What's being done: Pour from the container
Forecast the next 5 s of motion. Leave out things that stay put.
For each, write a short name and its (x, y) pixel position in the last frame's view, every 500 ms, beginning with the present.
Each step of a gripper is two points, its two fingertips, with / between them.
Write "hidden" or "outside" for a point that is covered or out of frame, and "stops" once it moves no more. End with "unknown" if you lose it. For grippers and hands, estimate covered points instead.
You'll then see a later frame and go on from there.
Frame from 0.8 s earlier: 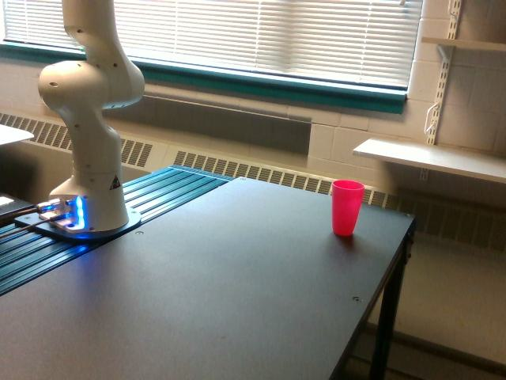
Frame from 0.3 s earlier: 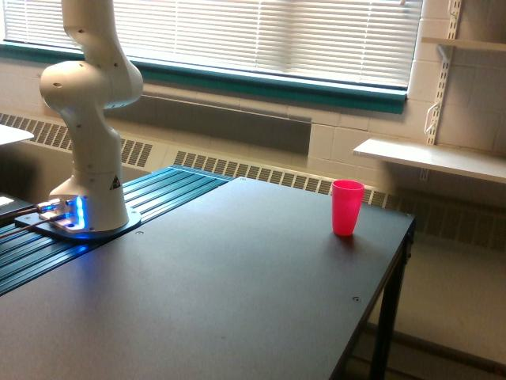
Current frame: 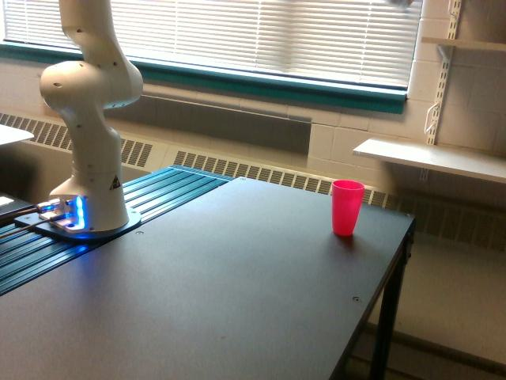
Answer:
clear plastic cup: (408, 0) (382, 24) (363, 43) (348, 65) (329, 93) (319, 108) (321, 125) (323, 141) (321, 150) (321, 158) (327, 156)
pile of wrapped candies: (399, 0) (366, 36) (343, 62) (329, 81) (312, 105) (302, 119) (305, 133) (307, 146) (306, 154) (306, 160) (313, 158)
silver wrapped candy: hidden hidden (346, 61) (332, 80) (314, 104) (304, 118) (307, 132) (310, 145) (308, 153) (309, 159) (315, 158)
gripper: outside (373, 26)/(373, 27) (363, 48)/(362, 48) (350, 68)/(349, 68) (321, 105)/(321, 105) (319, 114)/(318, 113) (320, 135)/(319, 134) (323, 143)/(322, 142) (319, 155)/(318, 155) (322, 160)/(321, 160) (327, 157)/(326, 157)

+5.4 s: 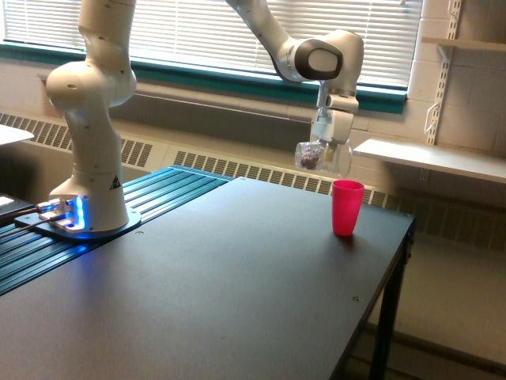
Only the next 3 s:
pile of wrapped candies: (310, 158) (311, 156) (306, 162) (315, 163) (330, 168) (341, 174) hidden
silver wrapped candy: (312, 158) (313, 155) (308, 162) (318, 164) (333, 169) (352, 194) (365, 221)

